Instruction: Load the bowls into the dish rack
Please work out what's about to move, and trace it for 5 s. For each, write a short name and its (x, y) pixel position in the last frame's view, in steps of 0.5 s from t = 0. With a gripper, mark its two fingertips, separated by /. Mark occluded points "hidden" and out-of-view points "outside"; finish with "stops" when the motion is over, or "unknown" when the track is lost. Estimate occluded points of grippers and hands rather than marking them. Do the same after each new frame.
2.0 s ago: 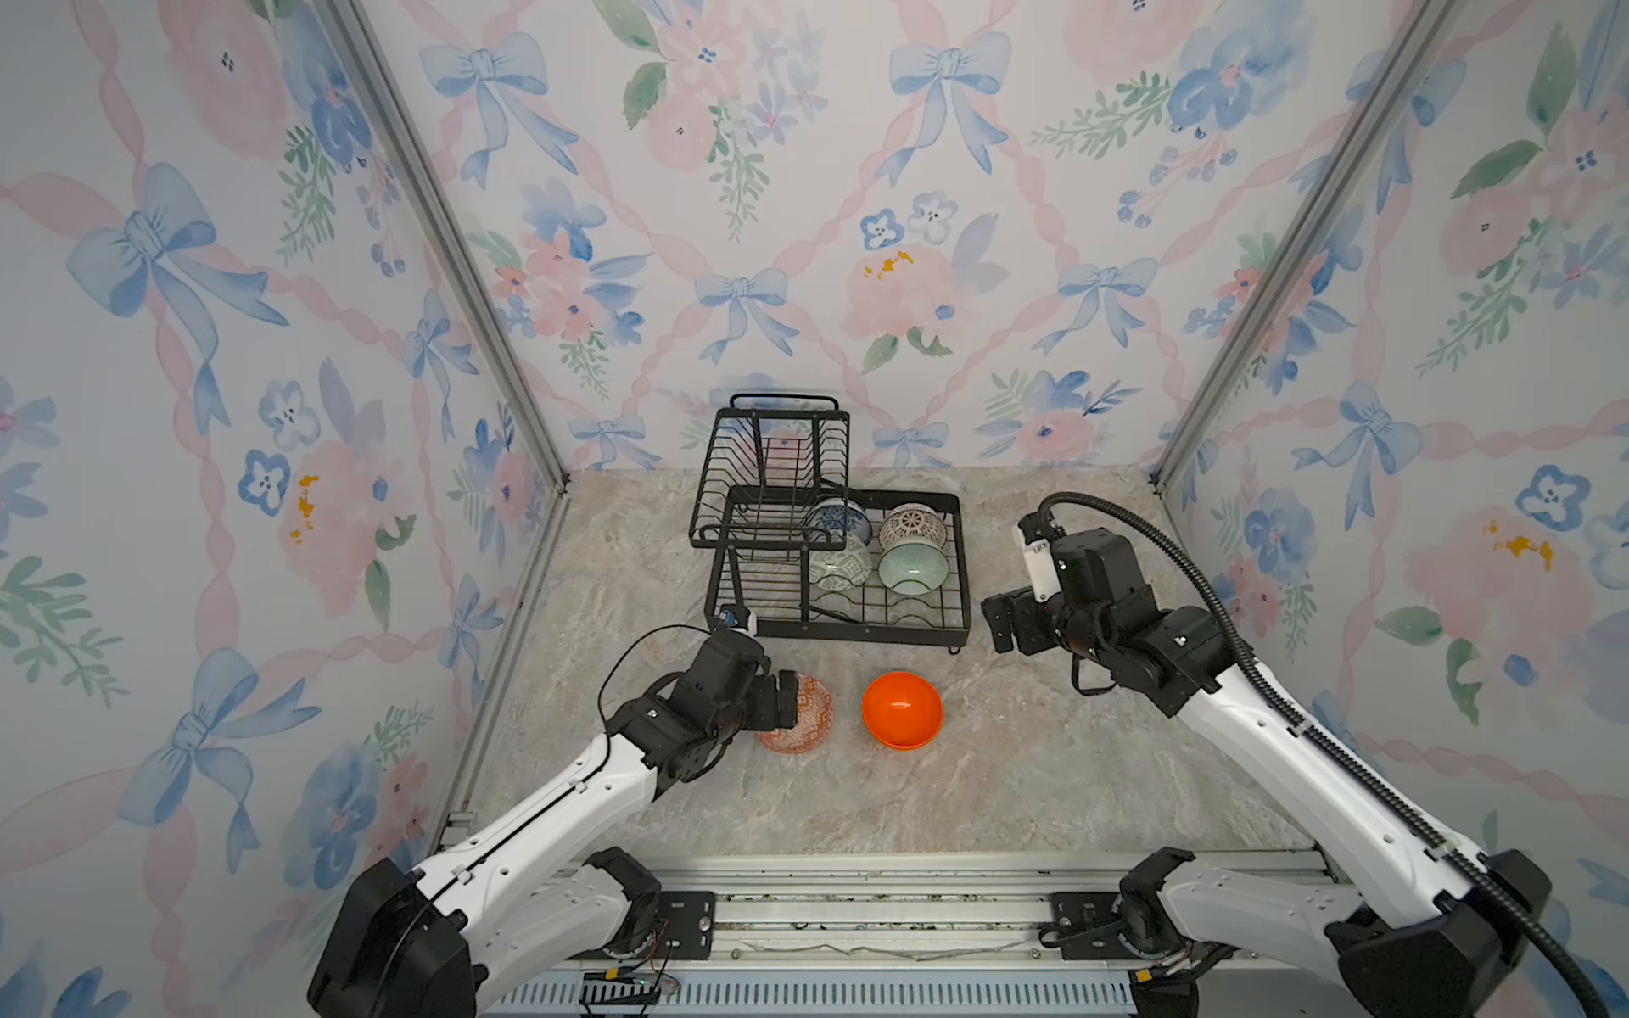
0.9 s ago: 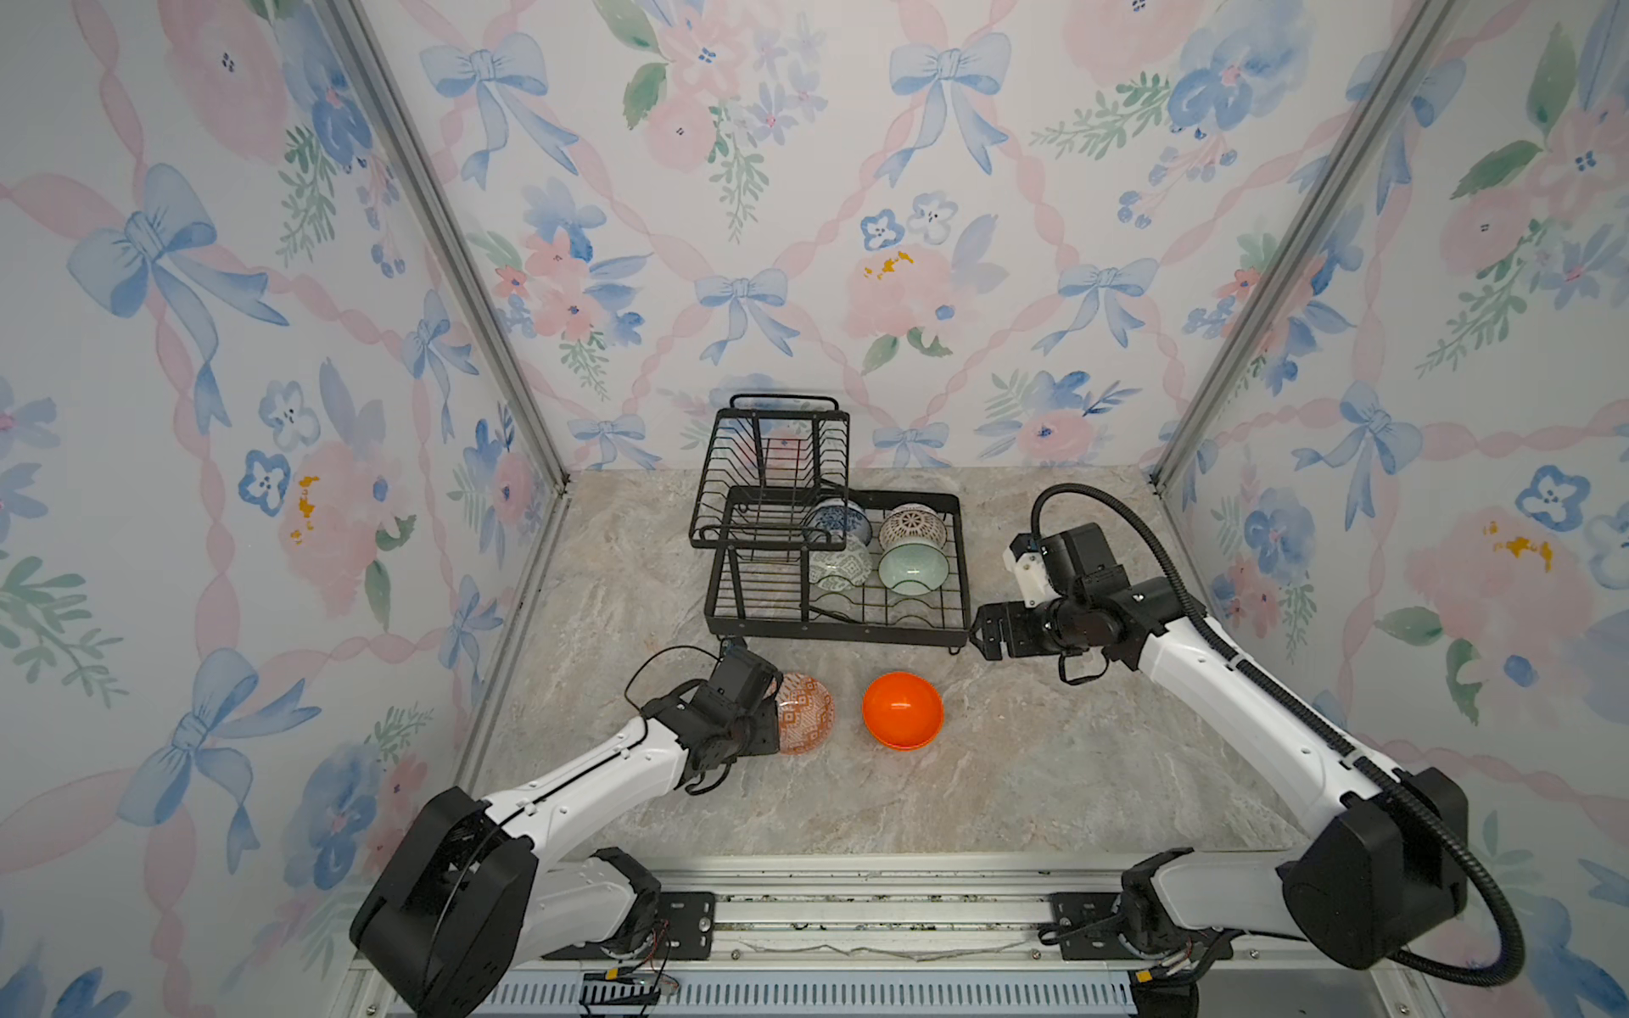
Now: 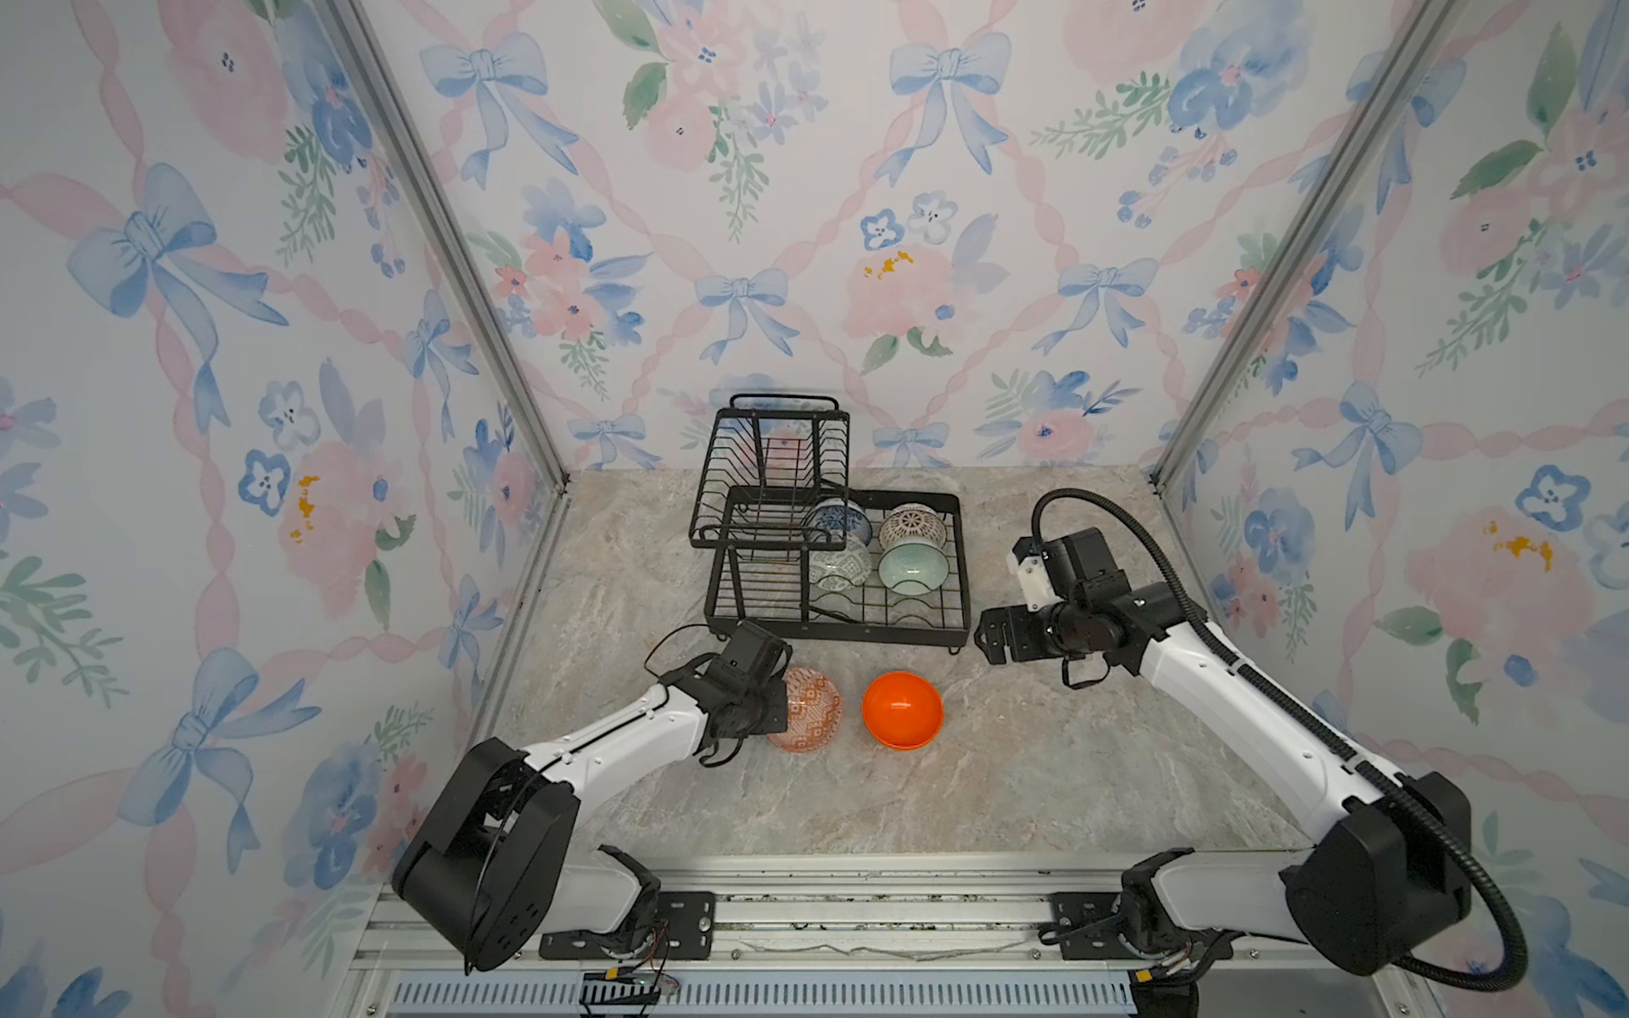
red patterned bowl: (799, 708) (810, 683) (853, 636) (896, 592) (912, 575) (917, 569) (918, 568) (918, 568) (911, 573) (894, 583) (872, 593)
left gripper: (784, 708)/(781, 728) (790, 684)/(786, 705) (832, 639)/(825, 664) (877, 594)/(869, 619) (898, 575)/(890, 599) (904, 568)/(892, 600) (904, 566)/(886, 609) (861, 580)/(853, 635) (828, 627)/(818, 678) (817, 642)/(807, 694) (812, 644)/(802, 697)
right gripper: (977, 613)/(985, 659) (975, 598)/(985, 643) (962, 574)/(979, 617) (941, 565)/(964, 608) (935, 553)/(958, 594) (938, 553)/(956, 587) (944, 558)/(955, 582) (945, 559)/(952, 579) (934, 567)/(941, 586) (911, 581)/(919, 597) (881, 592)/(891, 605)

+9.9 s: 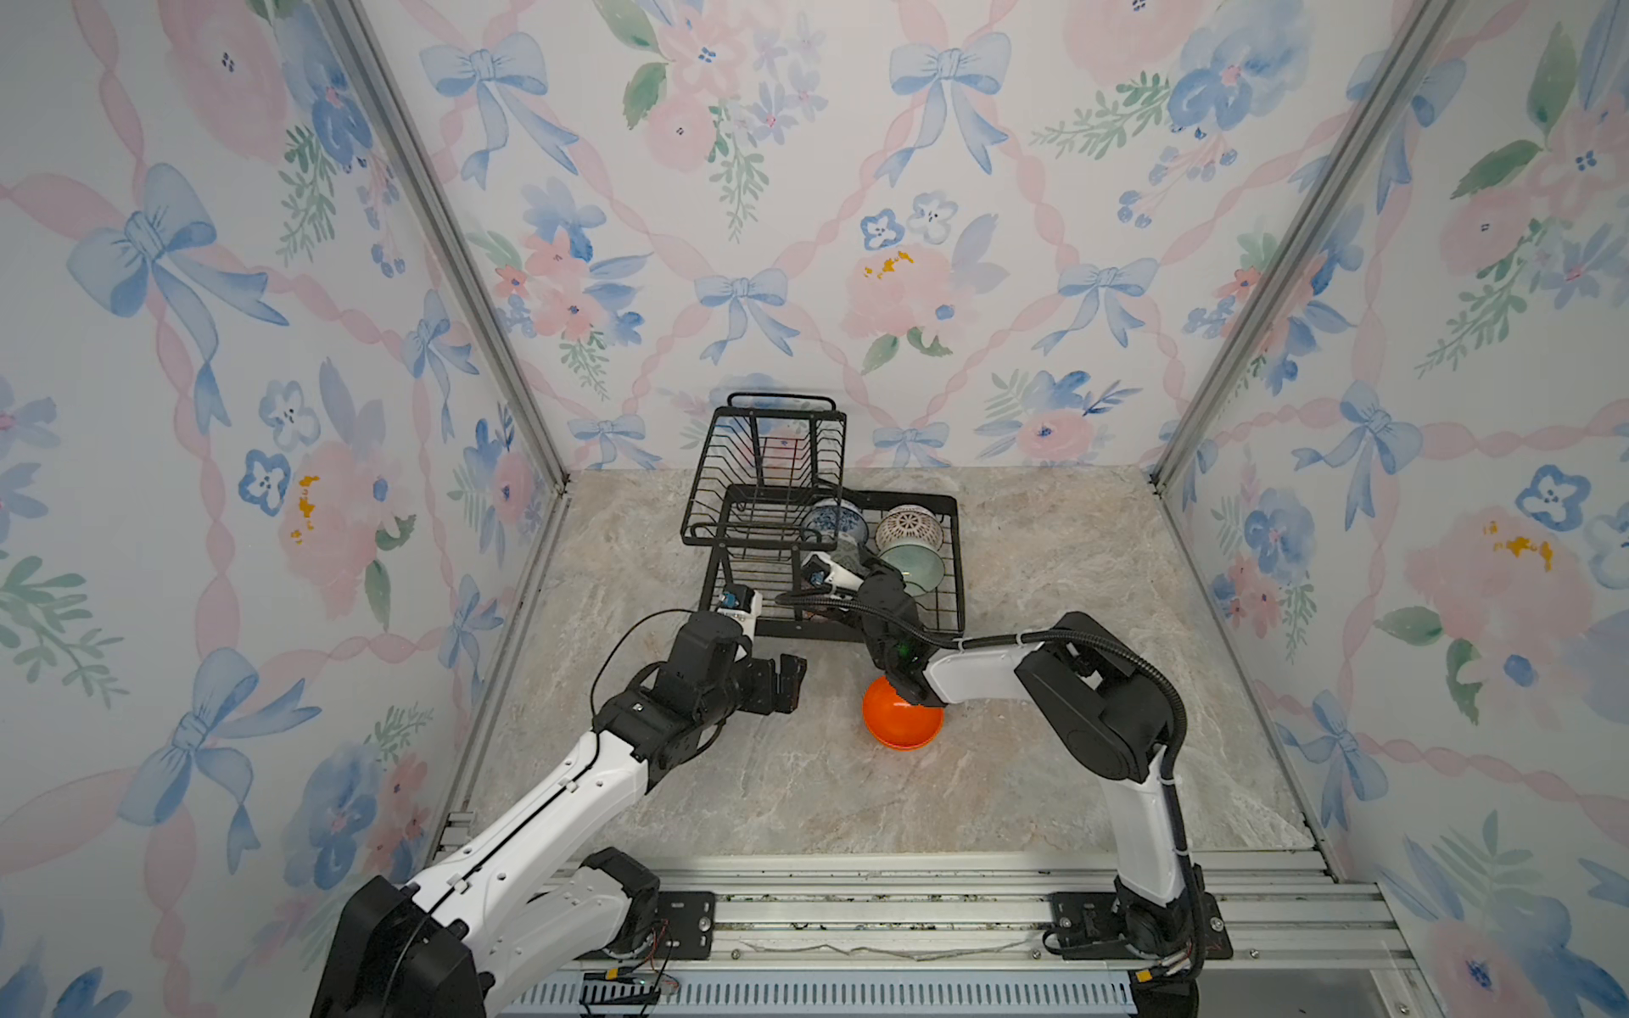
left gripper: (804, 657)/(792, 710) (804, 657)/(792, 710) (804, 657)/(792, 710) (804, 657)/(792, 710) (804, 657)/(792, 710) (806, 658)/(793, 712) (820, 663)/(807, 716) (841, 679)/(825, 733) (864, 707)/(847, 760) (885, 732)/(868, 782) (890, 722)/(875, 767)
right gripper: (822, 596)/(832, 611) (822, 591)/(832, 616) (827, 588)/(835, 618) (830, 590)/(840, 623) (840, 600)/(852, 637) (874, 613)/(887, 653) (957, 599)/(968, 645) (1005, 597)/(1013, 643) stops

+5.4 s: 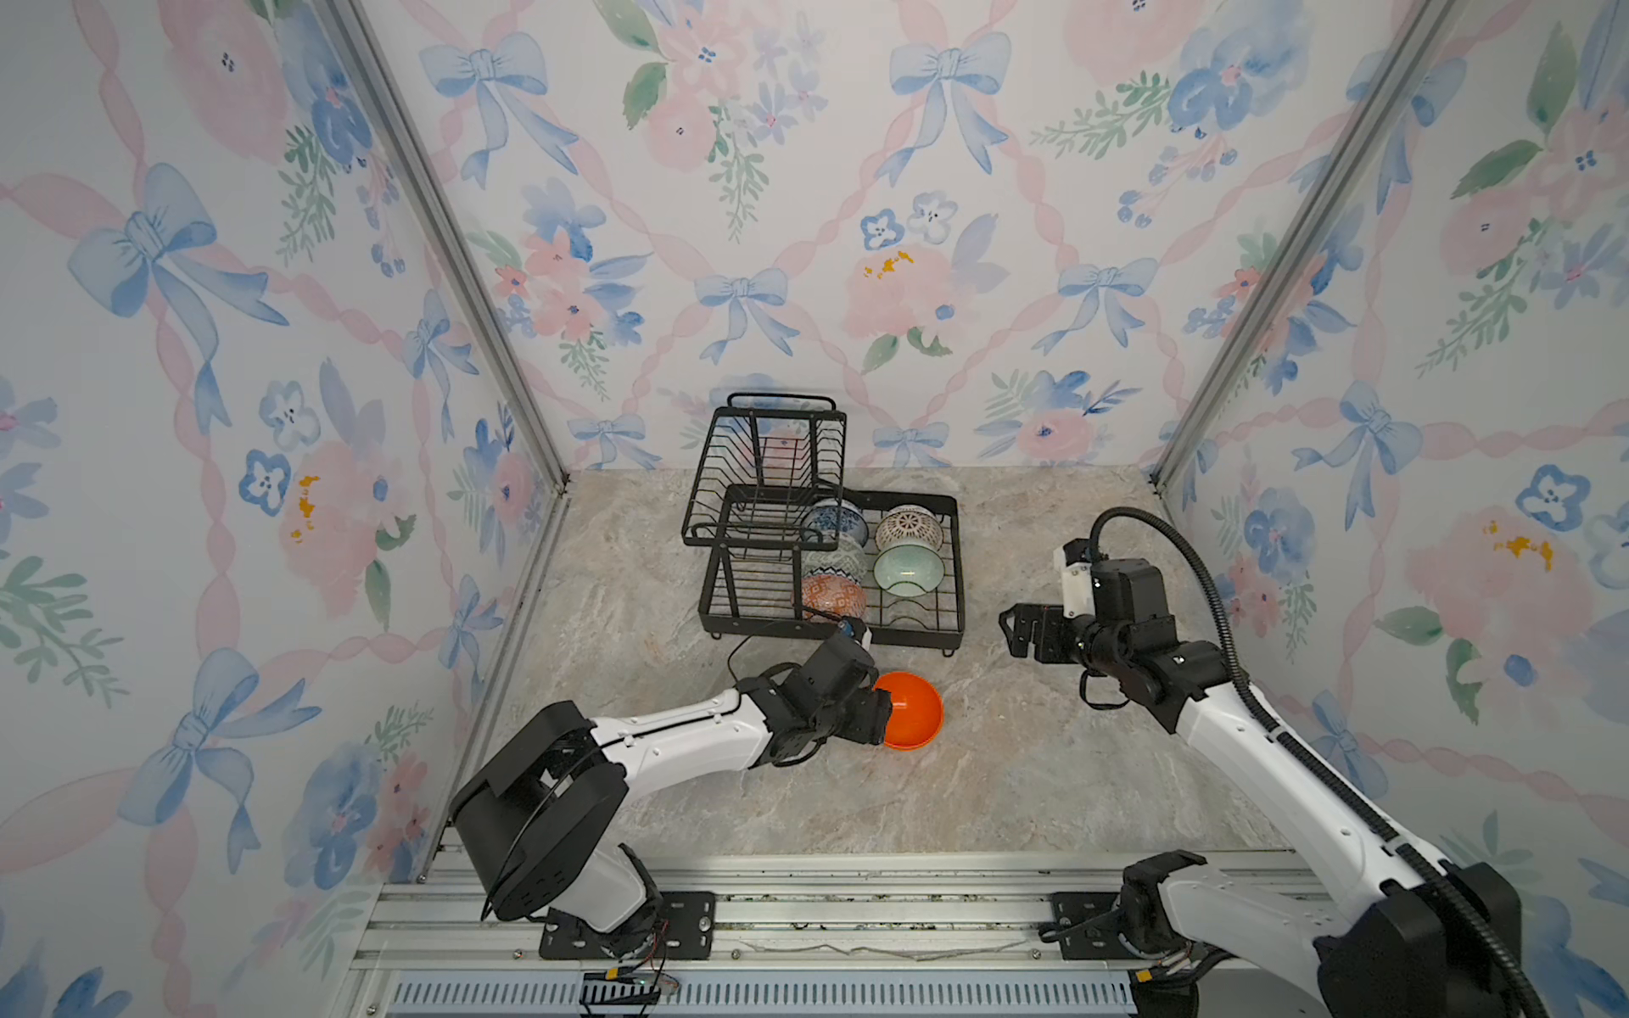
orange bowl: (901, 708) (903, 708) (908, 710) (909, 710) (909, 718) (926, 690) (927, 651) (921, 626) stops
left gripper: (888, 702)/(878, 743) (886, 700)/(876, 732) (888, 702)/(880, 728) (888, 705)/(881, 730) (891, 708)/(881, 733) (909, 682)/(899, 708) (909, 658)/(902, 681) (901, 644)/(896, 667) (903, 642)/(897, 668) (911, 635)/(901, 675) (901, 639)/(888, 690)
right gripper: (1000, 611)/(1010, 654) (998, 613)/(1008, 656) (998, 613)/(1008, 657) (998, 613)/(1008, 657) (998, 616)/(1008, 659) (1003, 613)/(1016, 657) (964, 621)/(980, 664) (940, 621)/(959, 659) (945, 613)/(957, 636) stops

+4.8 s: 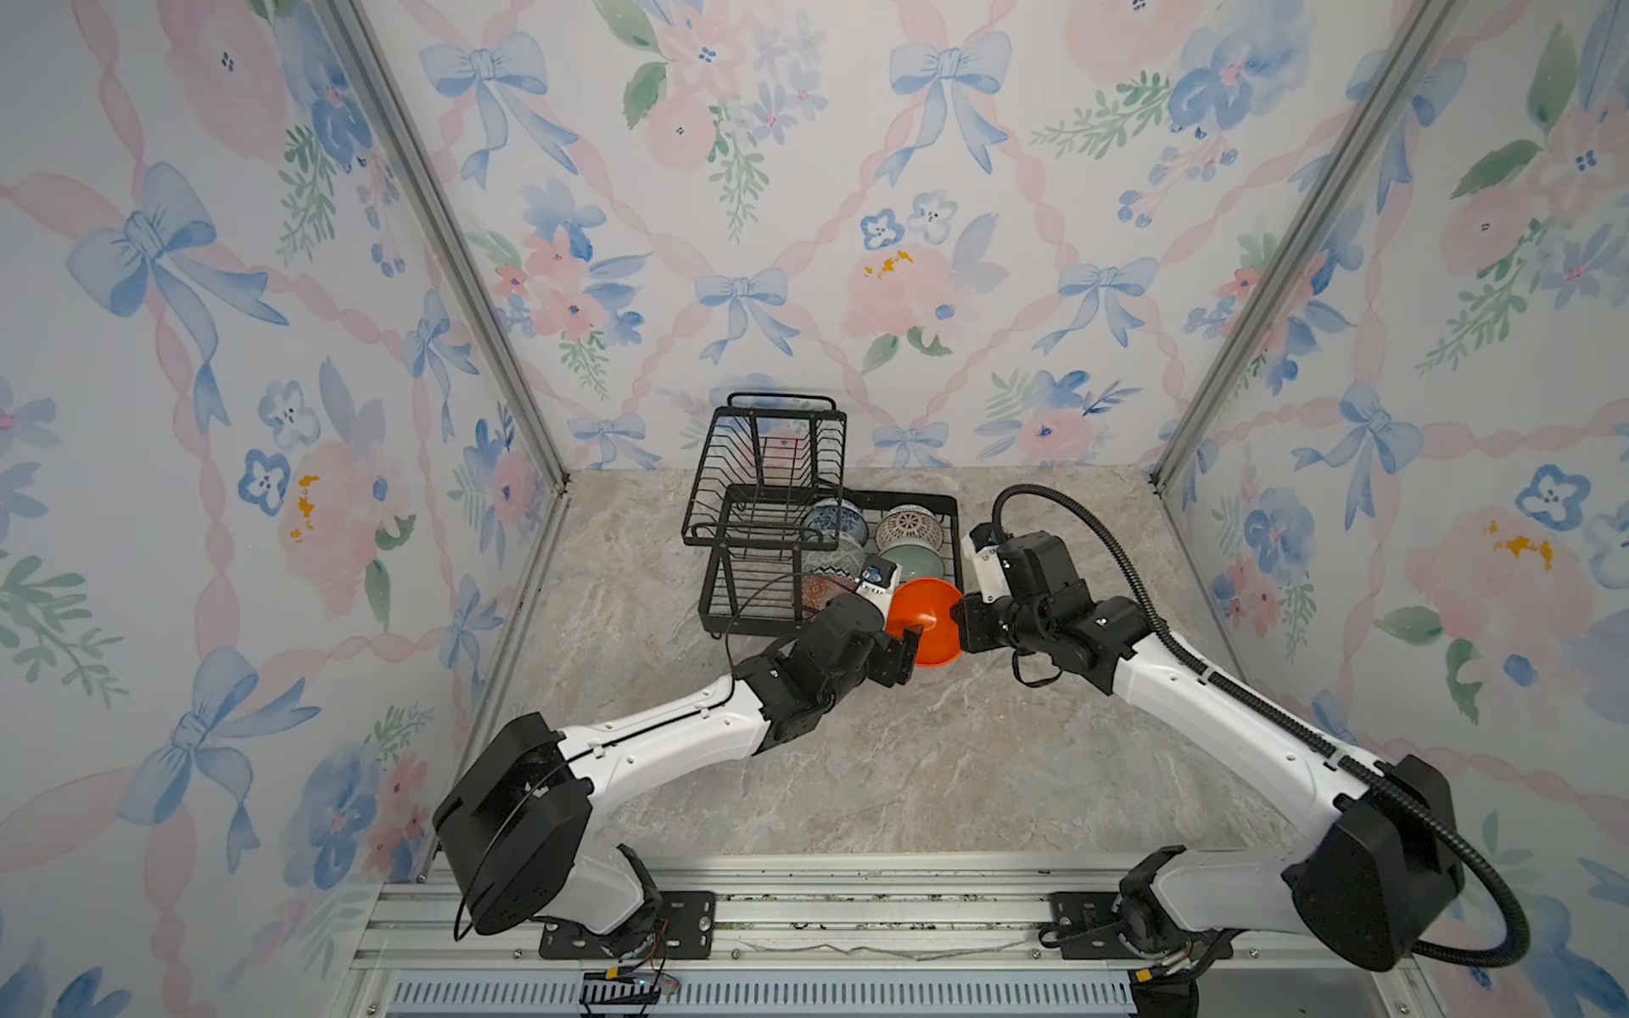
orange bowl: (926, 621) (932, 615) (938, 598) (929, 583) (912, 583) (909, 583) (908, 586) (906, 591) stops
left gripper: (916, 631)/(904, 680) (878, 645)/(867, 697) (843, 653)/(835, 706) (820, 651)/(816, 705) (809, 647)/(807, 703) (803, 649)/(800, 705) (798, 649)/(796, 705) stops
right gripper: (952, 613)/(960, 634) (956, 606)/(963, 626) (955, 596)/(963, 615) (940, 590)/(947, 607) (919, 593)/(927, 608) (915, 593)/(922, 606) (913, 597)/(920, 609) (911, 600)/(919, 613) stops

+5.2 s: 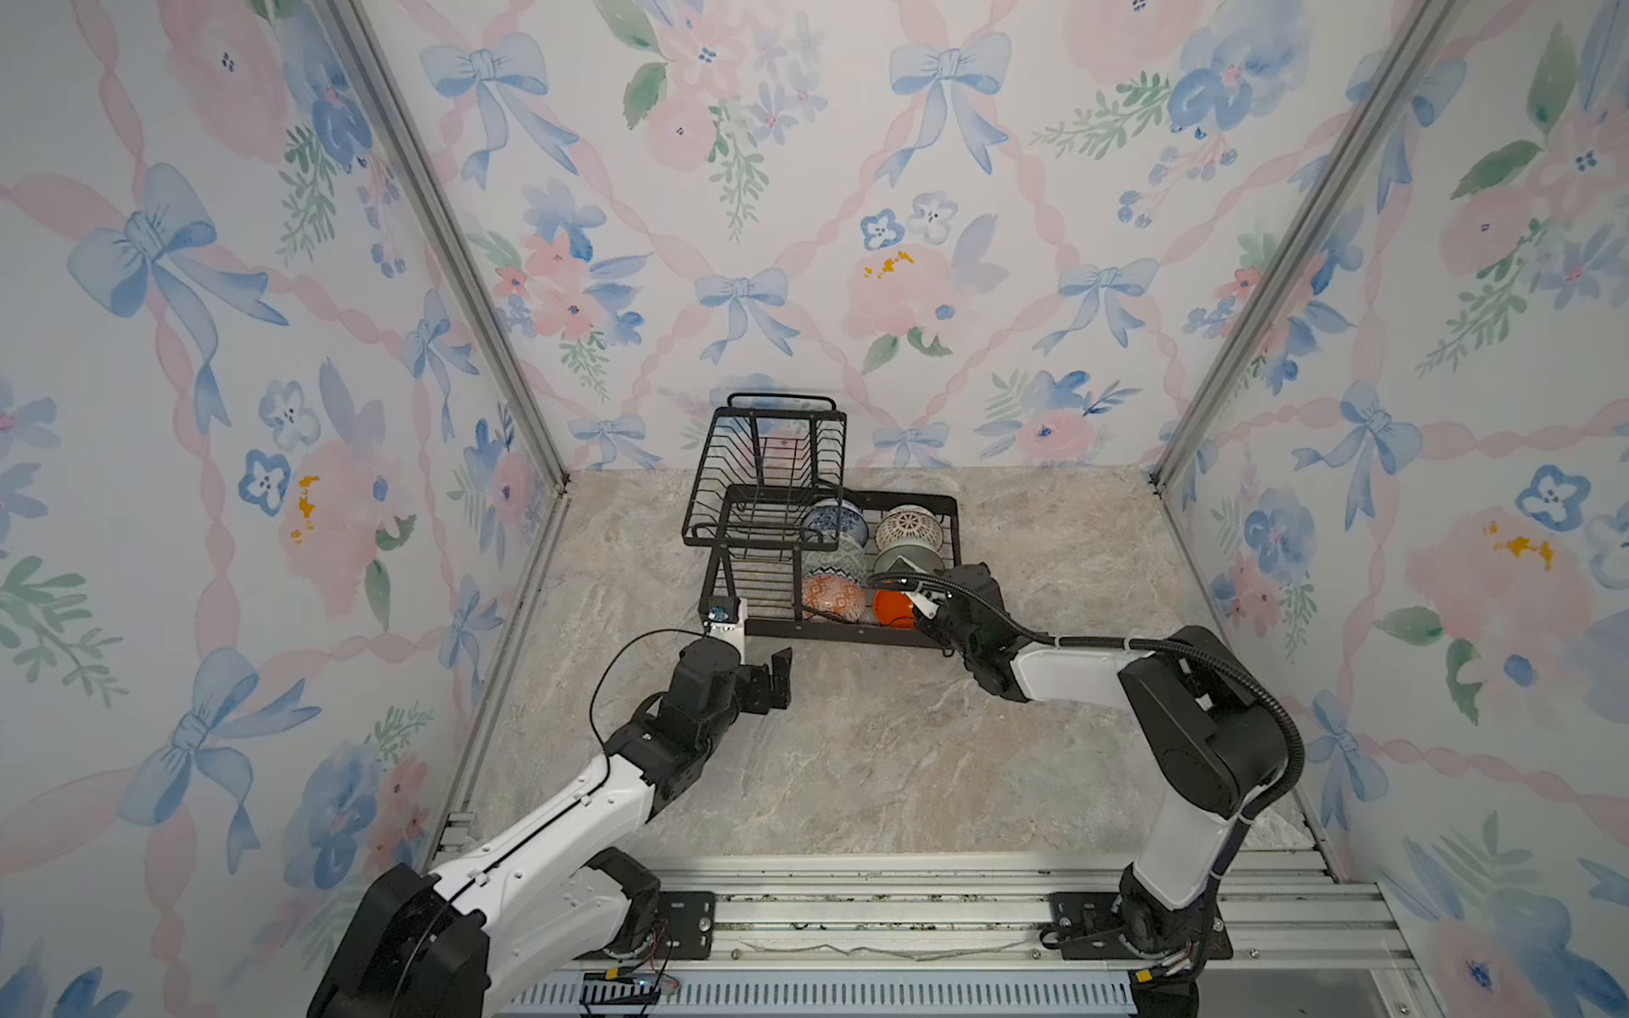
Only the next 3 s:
left gripper: (786, 652)/(786, 708) (770, 649)/(772, 706) (753, 646)/(757, 704) (716, 634)/(727, 691) (668, 617)/(688, 671) (670, 608)/(689, 661) (682, 612)/(698, 665)
right gripper: (909, 601)/(919, 626) (914, 598)/(924, 630) (918, 595)/(929, 634) (952, 588)/(960, 635) (1023, 589)/(1021, 639) (1054, 595)/(1045, 643) (1053, 612)/(1045, 656)

